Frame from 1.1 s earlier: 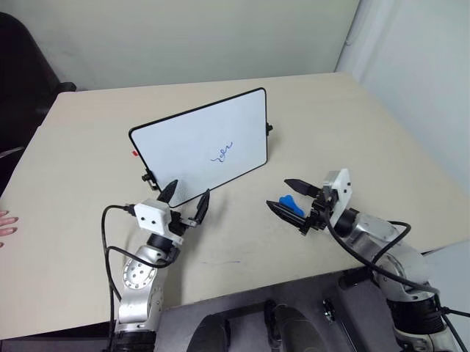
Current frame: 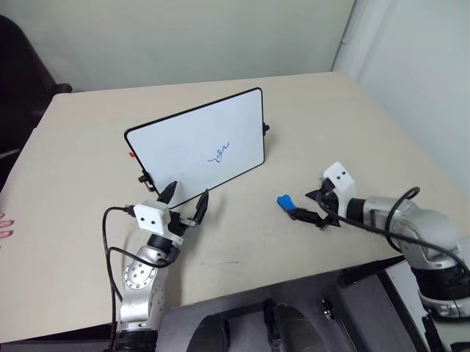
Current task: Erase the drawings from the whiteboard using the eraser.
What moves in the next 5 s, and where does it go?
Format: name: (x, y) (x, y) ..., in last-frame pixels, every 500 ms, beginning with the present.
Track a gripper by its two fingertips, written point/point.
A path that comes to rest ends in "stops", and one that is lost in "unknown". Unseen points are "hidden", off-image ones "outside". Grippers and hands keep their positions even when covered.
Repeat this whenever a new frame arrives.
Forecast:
blue eraser: (289, 206) (289, 205) (288, 203) (279, 194) (258, 174) (237, 154) (214, 156) (201, 164) (215, 159) (218, 154) (202, 159)
right gripper: (283, 210)/(305, 194) (286, 208)/(301, 196) (286, 207)/(296, 201) (277, 198)/(286, 193) (256, 178)/(264, 173) (235, 159)/(242, 152) (213, 161)/(220, 154) (200, 168)/(206, 160) (213, 163)/(219, 156) (215, 158)/(222, 150) (200, 163)/(207, 155)

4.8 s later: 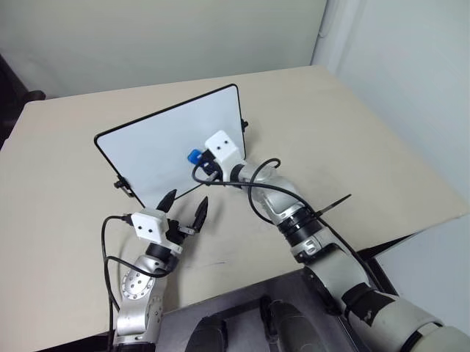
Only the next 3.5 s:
blue eraser: (200, 160) (206, 157) (218, 157) (211, 162) (194, 159) (228, 173) (262, 187) (281, 202)
left gripper: (176, 189)/(207, 196) (178, 188)/(209, 195) (180, 187)/(210, 194) (180, 189)/(211, 197) (180, 190)/(211, 197) (184, 190)/(214, 197) (188, 191)/(217, 197) (192, 190)/(220, 197)
right gripper: (198, 164)/(205, 157) (204, 161)/(211, 153) (216, 160)/(221, 152) (209, 166)/(215, 158) (191, 163)/(198, 155) (226, 178)/(233, 170) (260, 193)/(268, 186) (278, 208)/(289, 201)

